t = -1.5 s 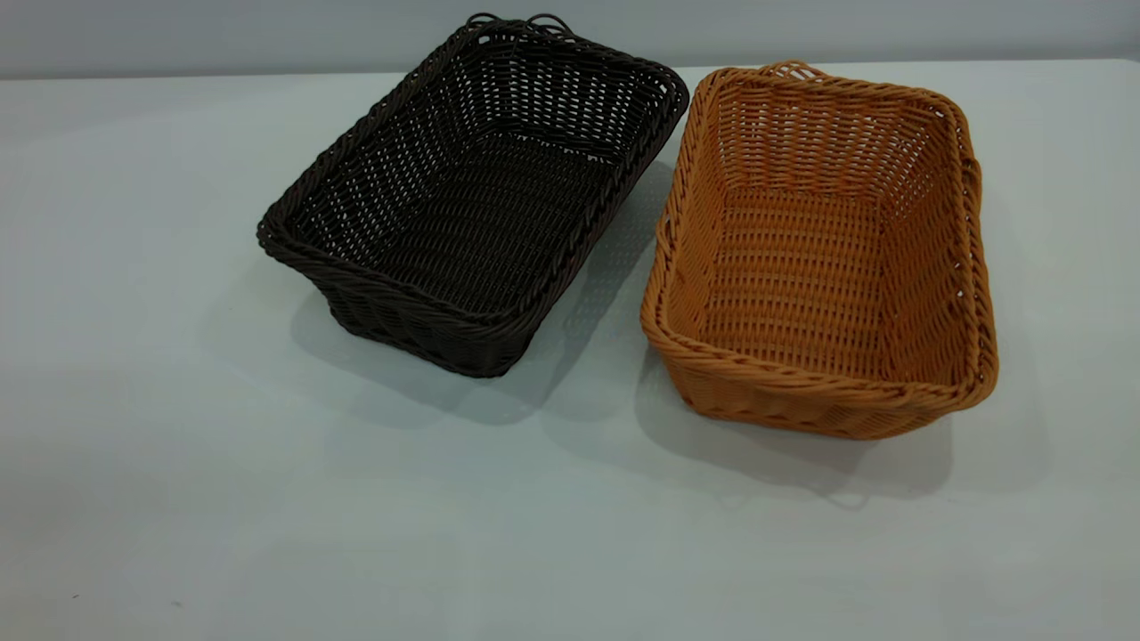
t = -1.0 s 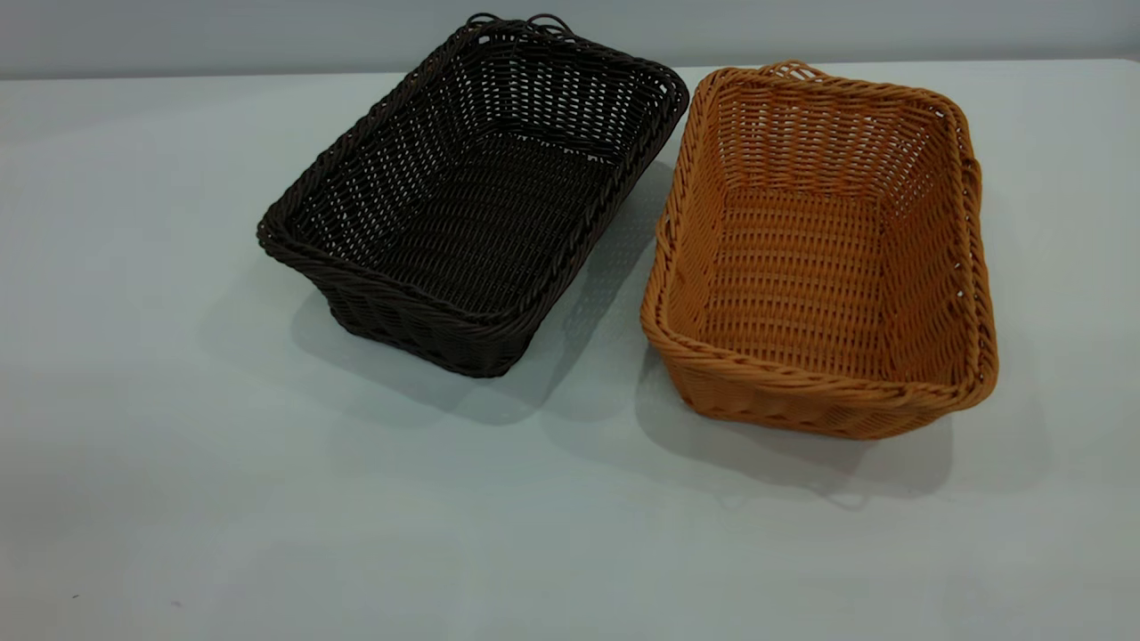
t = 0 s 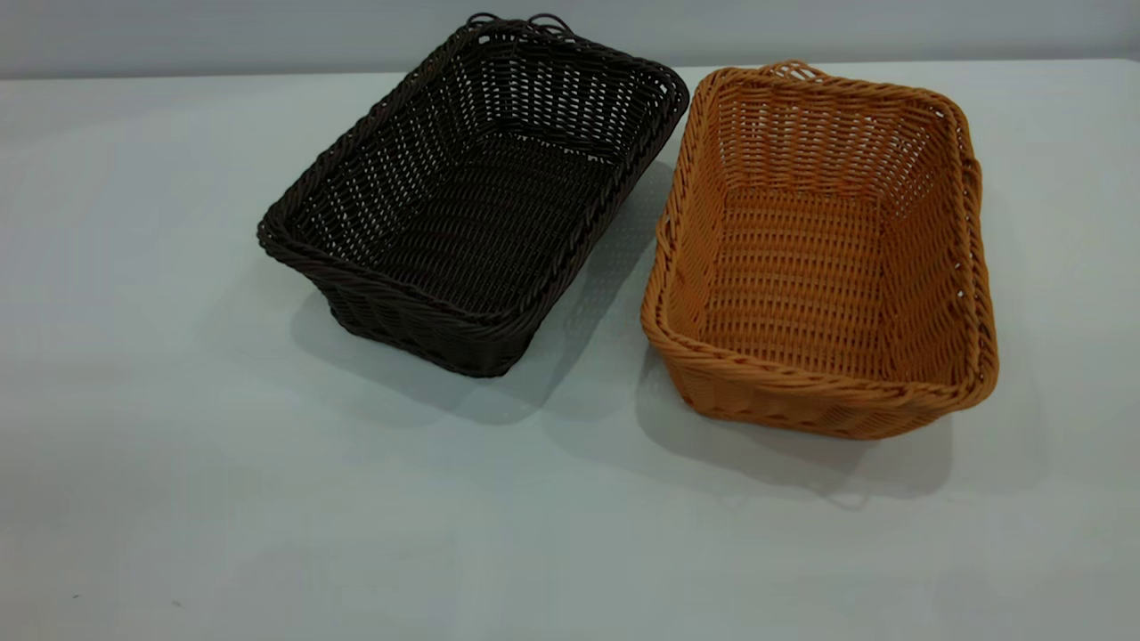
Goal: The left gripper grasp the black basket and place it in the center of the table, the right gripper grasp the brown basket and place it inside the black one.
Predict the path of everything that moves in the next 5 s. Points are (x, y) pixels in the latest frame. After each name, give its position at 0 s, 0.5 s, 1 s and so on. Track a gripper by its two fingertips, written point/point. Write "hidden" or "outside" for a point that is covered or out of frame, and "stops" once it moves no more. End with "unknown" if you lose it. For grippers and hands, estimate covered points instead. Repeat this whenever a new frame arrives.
black wicker basket: (474, 199) (474, 199) (474, 199) (474, 199) (469, 181) (450, 116) (433, 64) (412, 69) (430, 115) (512, 197) (594, 280)
brown wicker basket: (818, 251) (818, 251) (818, 251) (818, 251) (818, 251) (818, 251) (807, 240) (793, 203) (838, 142) (936, 78) (1034, 14)
robot's left gripper: outside outside outside (320, 93)/(378, 108) (375, 146)/(411, 156) (359, 1)/(367, 3) outside outside (375, 16)/(379, 22) (592, 158)/(592, 166) (612, 120)/(617, 167)
robot's right gripper: outside outside outside outside outside (919, 249)/(984, 343) (808, 348)/(860, 426) (841, 335)/(847, 345) outside outside outside

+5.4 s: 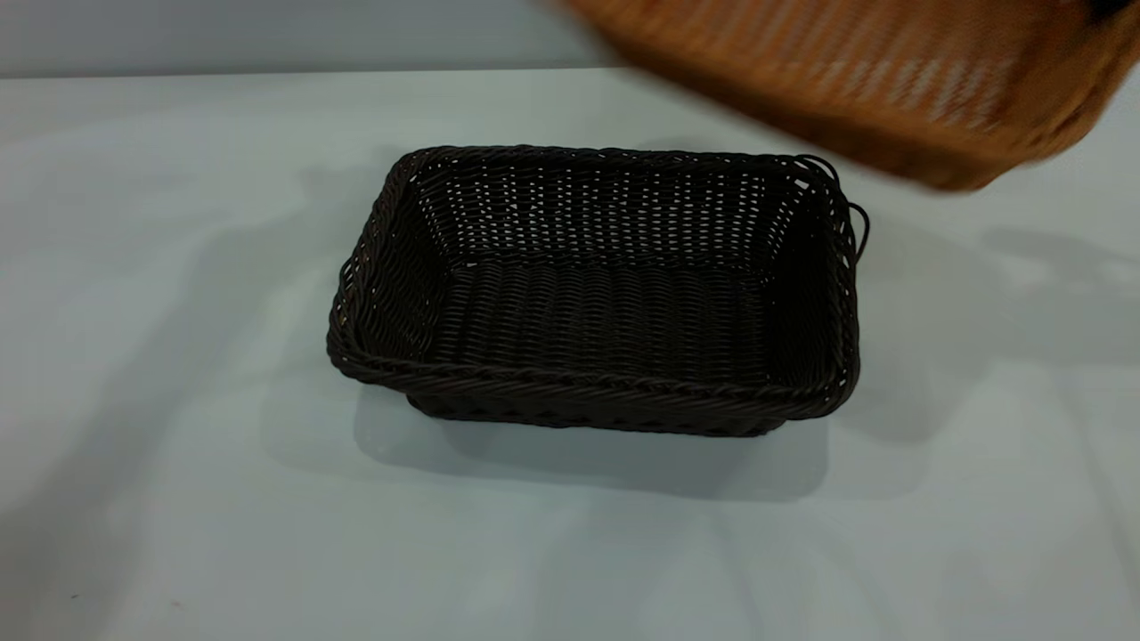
brown wicker basket: (864, 27) (604, 159) (575, 210) (586, 247) stops
robot's right gripper: outside/(1122, 5) (875, 136)/(883, 140) (830, 180)/(838, 183) (827, 197)/(860, 210) (851, 40)/(934, 57) outside outside outside outside stops

